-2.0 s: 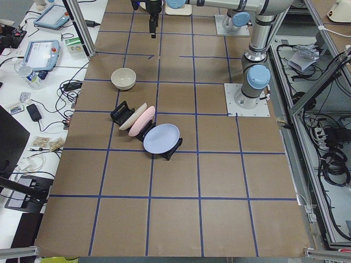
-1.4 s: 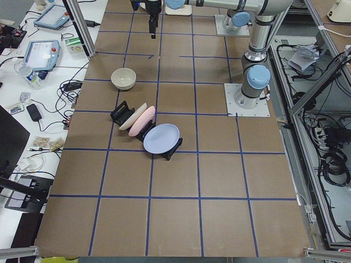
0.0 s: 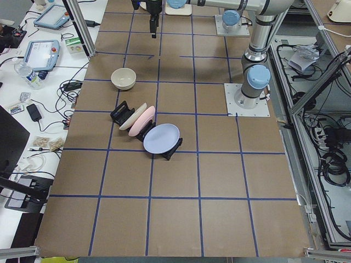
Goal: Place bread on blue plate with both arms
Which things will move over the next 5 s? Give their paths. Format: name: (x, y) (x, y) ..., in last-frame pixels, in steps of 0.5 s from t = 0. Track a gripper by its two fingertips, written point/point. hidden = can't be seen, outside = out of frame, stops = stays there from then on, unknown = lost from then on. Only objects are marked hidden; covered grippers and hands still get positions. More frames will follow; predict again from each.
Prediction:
blue plate: (161, 139) (161, 139) (161, 139) (161, 139) (161, 139) (161, 139) (161, 139) (161, 139) (163, 137) (171, 127) (171, 106)
robot's left gripper: (154, 39)/(156, 29) (155, 45)/(155, 34) (162, 76)/(156, 62) (170, 114)/(159, 101) (181, 139)/(169, 129) (179, 148)/(171, 142) (176, 150)/(172, 146) (173, 149)/(173, 149) (171, 146)/(171, 146) (177, 138)/(177, 138) (186, 114)/(186, 114)
robot's right gripper: outside outside (176, 3)/outside (178, 6)/outside (179, 8)/(179, 2) (179, 8)/(179, 3) (179, 6)/(178, 5) (177, 4)/(177, 3) (177, 3)/(176, 3) (175, 1)/(175, 1) outside

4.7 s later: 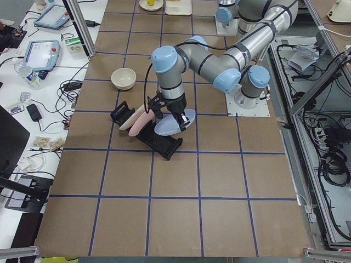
blue plate: (175, 122) (168, 90) (161, 58) (158, 44) (160, 51) (161, 54) stops
yellow ridged bread: hidden hidden hidden hidden (166, 1) hidden hidden hidden (164, 51) stops
robot's left gripper: (184, 129)/(184, 129) (179, 99)/(179, 99) (159, 61)/(159, 61) (152, 53)/(152, 53) (156, 60)/(156, 60) (155, 64)/(155, 64) (150, 63)/(154, 55) (151, 55)/(156, 44) (160, 50)/(164, 39) (161, 48)/(165, 37) (162, 47)/(166, 36)
robot's right gripper: (175, 1)/(175, 0) outside outside outside outside (167, 10)/(167, 10) (164, 26)/(164, 26) (165, 40)/(165, 39) (166, 53)/(166, 52) (164, 52)/(165, 48) (155, 30)/(157, 24)

